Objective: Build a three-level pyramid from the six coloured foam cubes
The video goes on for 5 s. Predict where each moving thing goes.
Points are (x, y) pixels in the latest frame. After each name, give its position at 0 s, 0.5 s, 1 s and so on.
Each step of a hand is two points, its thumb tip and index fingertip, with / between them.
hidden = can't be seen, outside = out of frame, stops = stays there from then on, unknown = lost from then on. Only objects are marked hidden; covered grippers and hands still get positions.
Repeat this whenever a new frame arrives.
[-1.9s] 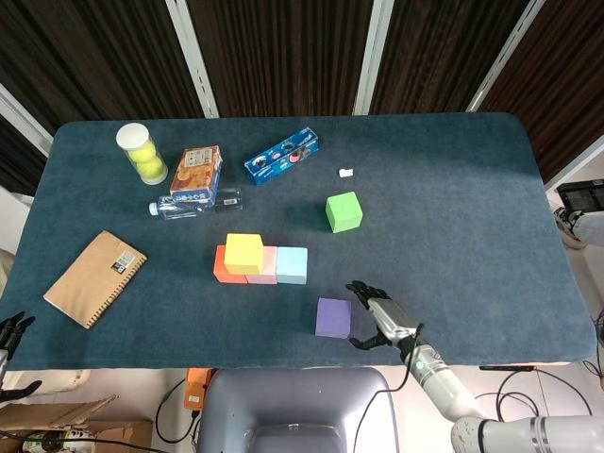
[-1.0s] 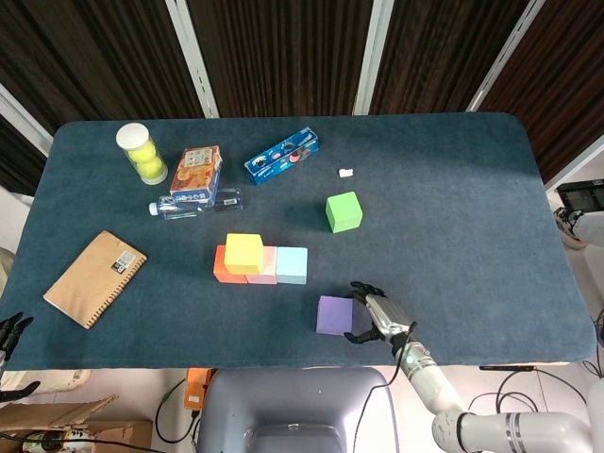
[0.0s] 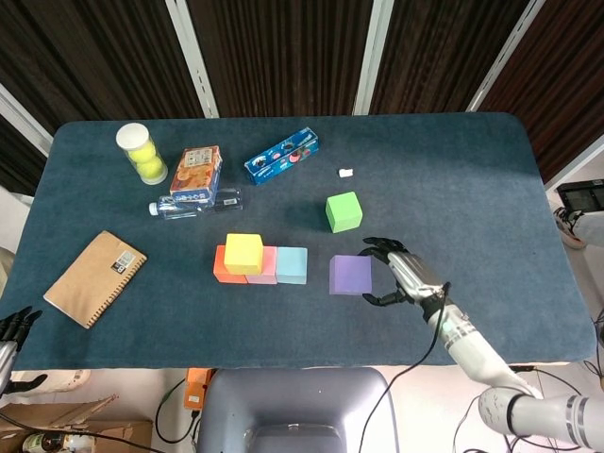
purple foam cube: (350, 275) (323, 235) (308, 239) (302, 246) (293, 249) (286, 252) (281, 254) (279, 254) (279, 254) (281, 251) (283, 248)
right robot hand: (363, 295)/(360, 254) (336, 250)/(332, 210) (320, 255)/(323, 215) (313, 263)/(315, 224) (304, 265)/(305, 226) (297, 269)/(297, 231) (292, 271)/(292, 233) (290, 270)/(291, 232) (290, 270)/(291, 232) (291, 269)/(290, 229) (293, 266)/(290, 225)

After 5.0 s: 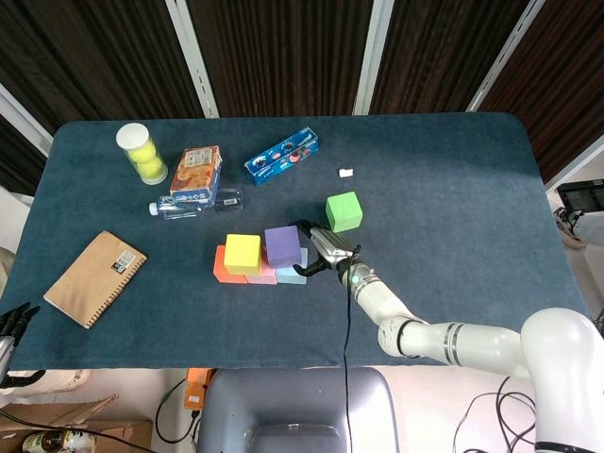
right robot hand: (293, 266)/(290, 225) (294, 264)/(294, 226) (296, 263)/(296, 227) (294, 267)/(293, 230) (291, 268)/(290, 231) (289, 268)/(288, 231) (287, 268)/(287, 231) (285, 269)/(286, 232) (287, 271)/(287, 229) (297, 269)/(299, 219) (319, 260)/(321, 218)

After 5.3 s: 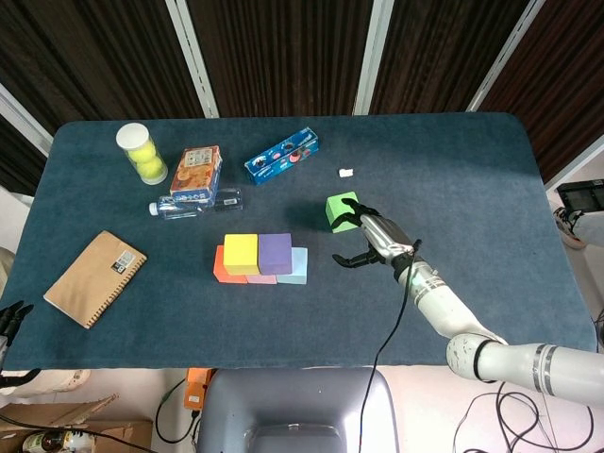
right robot hand: (333, 256)/(332, 226) (348, 254)/(347, 223) (325, 259)/(318, 250) (310, 264)/(300, 257) (303, 267)/(293, 257) (301, 268)/(291, 257) (310, 267)/(300, 253) (329, 256)/(328, 226) (352, 228)/(353, 177) (356, 225)/(360, 177) (346, 228)/(351, 186)

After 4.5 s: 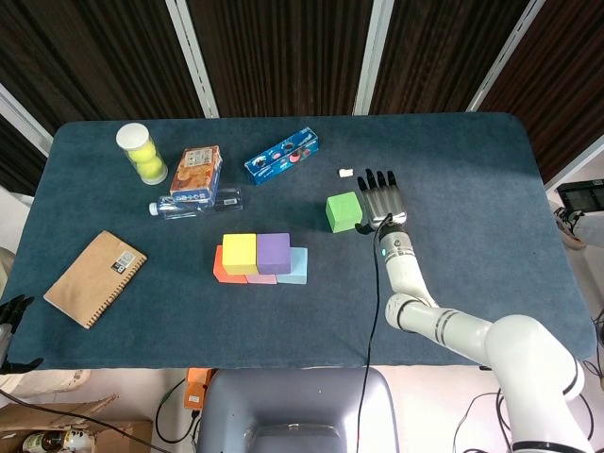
green foam cube: (343, 211) (342, 212) (341, 211) (343, 212) (348, 210) (340, 212) (327, 219) (311, 220) (284, 227) (274, 237) (269, 240)
left robot hand: (42, 360)/(34, 297) (38, 358)/(28, 297) (36, 359)/(25, 297) (34, 359)/(23, 298) (35, 359)/(24, 298) (41, 364)/(31, 302) (43, 370)/(34, 307) (39, 375)/(28, 312) (35, 375)/(22, 313) (37, 374)/(24, 312) (33, 376)/(19, 314)
right robot hand: (356, 225)/(360, 177) (346, 228)/(351, 186) (339, 228)/(344, 187) (339, 227)/(343, 188) (347, 226)/(347, 188) (339, 228)/(340, 189) (327, 237)/(330, 195) (307, 238)/(317, 194) (279, 246)/(289, 203) (270, 255)/(278, 212) (265, 257)/(274, 215)

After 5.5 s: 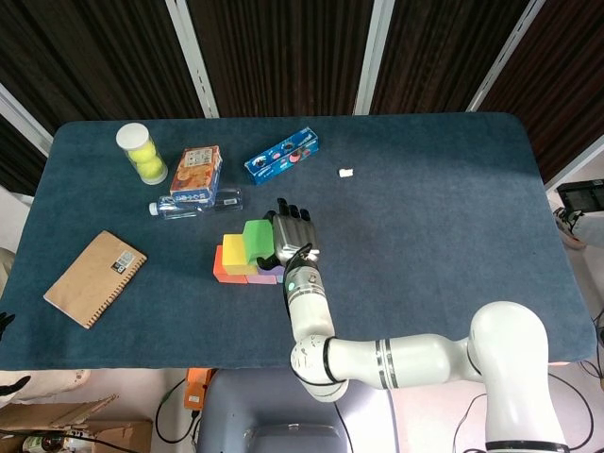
right robot hand: (258, 259)/(264, 217) (259, 256)/(266, 200) (279, 252)/(281, 191) (288, 253)/(286, 194) (288, 248)/(283, 191) (278, 253)/(271, 199) (270, 252)/(263, 208) (269, 247)/(269, 208) (271, 247)/(274, 207) (271, 254)/(276, 213) (265, 258)/(268, 217)

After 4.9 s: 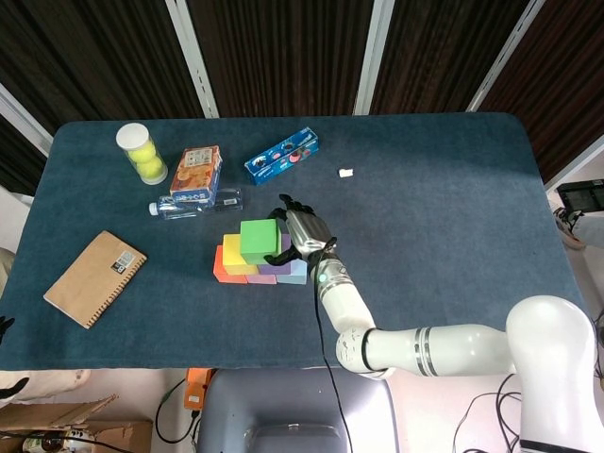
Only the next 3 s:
left robot hand: (28, 377)/(14, 319) (27, 378)/(12, 319) (25, 378)/(11, 319) (25, 375)/(7, 316) (25, 370)/(2, 311) (45, 374)/(21, 314) (71, 383)/(52, 322)
right robot hand: (265, 258)/(268, 217) (263, 258)/(266, 218) (262, 259)/(265, 215) (277, 257)/(277, 201) (347, 273)/(345, 210) (461, 314)/(464, 253) (508, 334)/(519, 276)

